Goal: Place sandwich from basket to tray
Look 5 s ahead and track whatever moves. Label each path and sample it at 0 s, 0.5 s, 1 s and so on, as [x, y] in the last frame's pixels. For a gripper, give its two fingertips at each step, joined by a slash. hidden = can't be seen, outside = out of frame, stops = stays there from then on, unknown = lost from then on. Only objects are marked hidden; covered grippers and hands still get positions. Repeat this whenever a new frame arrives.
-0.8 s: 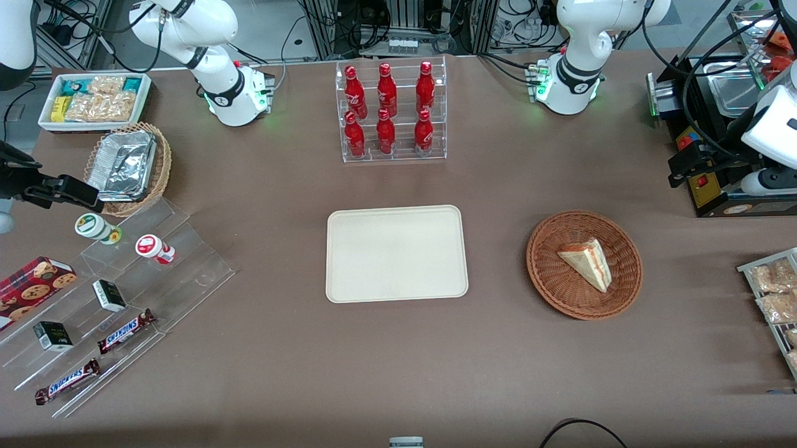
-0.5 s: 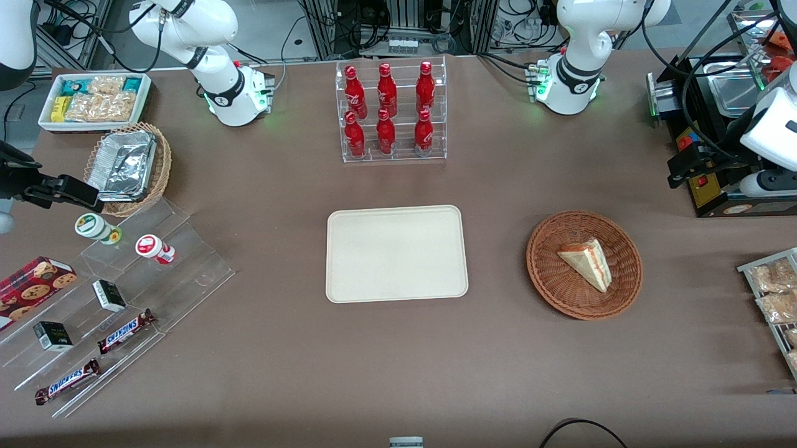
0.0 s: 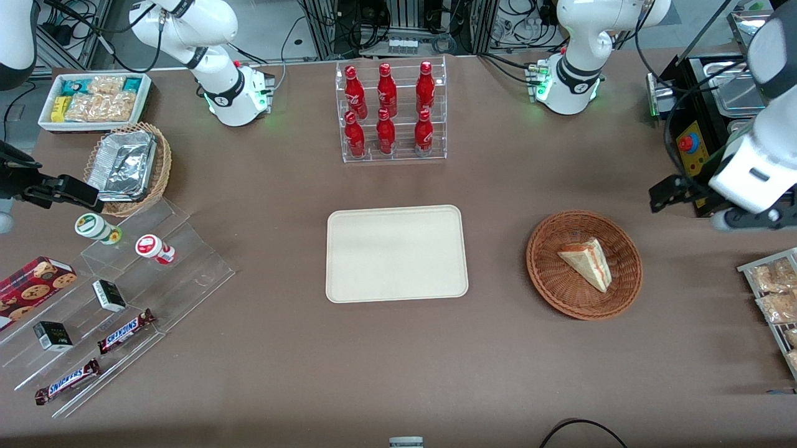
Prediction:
triangular sandwich: [588, 263] [588, 263] [588, 263] [588, 263] [588, 263] [588, 263] [593, 260] [580, 252] [529, 248] [463, 249] [408, 250]
gripper: [653, 209]/[704, 206] [624, 244]/[665, 233] [598, 257]/[625, 237] [589, 253]/[613, 232] [581, 261]/[604, 241] [579, 264]/[597, 248] [587, 258]/[592, 253] [592, 243]/[597, 239] [517, 232]/[522, 230] [438, 222]/[444, 222] [403, 231]/[408, 231]

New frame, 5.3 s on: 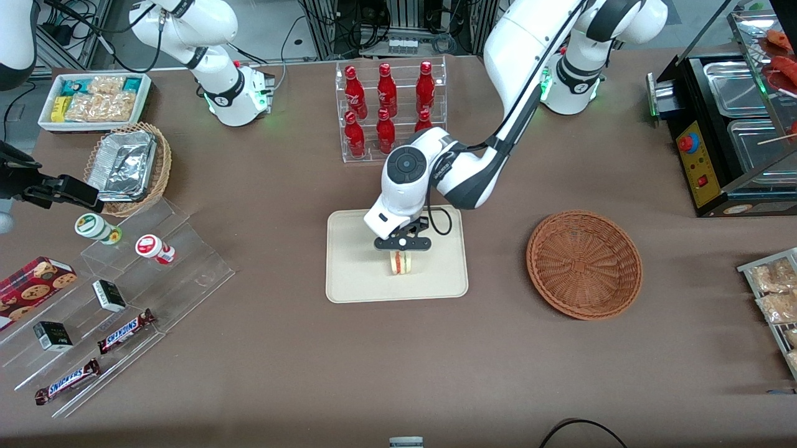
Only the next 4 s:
gripper: [398, 235]/[403, 235] [396, 240]/[401, 240] [385, 240]/[411, 240] [374, 241]/[410, 241] [441, 248]/[481, 238] [527, 240]/[571, 230] [620, 225]/[667, 217] [667, 200]/[717, 196] [680, 189]/[731, 185]

